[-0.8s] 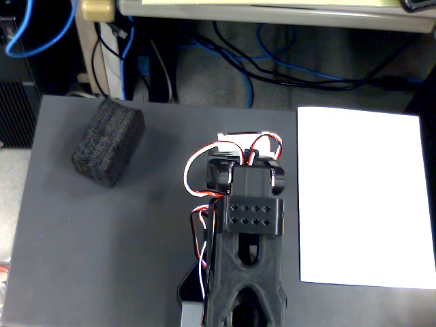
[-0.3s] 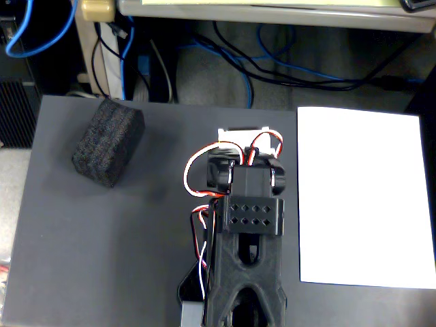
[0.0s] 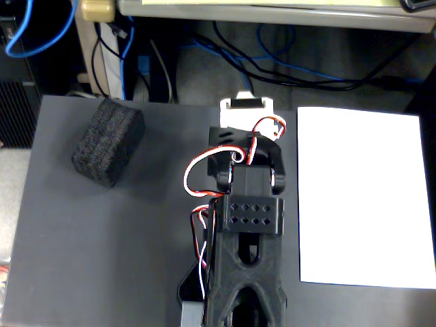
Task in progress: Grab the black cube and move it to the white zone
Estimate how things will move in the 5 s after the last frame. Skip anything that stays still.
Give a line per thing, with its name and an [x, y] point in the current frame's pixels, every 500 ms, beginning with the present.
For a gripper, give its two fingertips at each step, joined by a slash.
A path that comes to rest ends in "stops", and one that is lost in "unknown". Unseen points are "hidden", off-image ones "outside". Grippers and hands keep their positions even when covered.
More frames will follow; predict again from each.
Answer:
black foam block: [109, 143] [109, 143] [109, 143] [109, 143] [109, 143] [109, 143] [109, 143] [116, 144] [141, 120] [198, 76] [305, 99]
white robot gripper: [245, 102]/[245, 93] [233, 82]/[231, 73] [184, 81]/[188, 77] [123, 108]/[136, 113] [81, 113]/[133, 131] [46, 107]/[136, 138] [33, 123]/[131, 153] [67, 151]/[135, 168] [122, 140]/[161, 142] [187, 87]/[222, 81] [300, 107]/[318, 92]

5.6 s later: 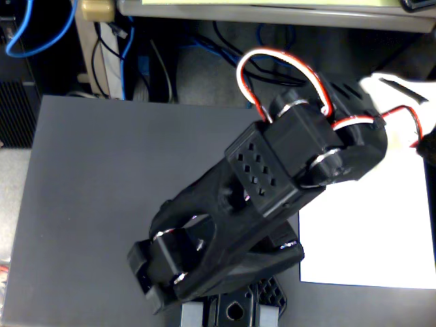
black foam block: [433, 127] [399, 125] [390, 146] [380, 162] [367, 161] stops
white robot gripper: [435, 131]/[433, 106] [400, 113]/[388, 129] [383, 126]/[364, 162] [379, 123]/[361, 177] [394, 100]/[381, 162] [367, 80]/[363, 111] [313, 74]/[315, 73] [265, 73]/[265, 63] [247, 93]/[247, 82] [251, 129]/[252, 119] [254, 158]/[255, 149]

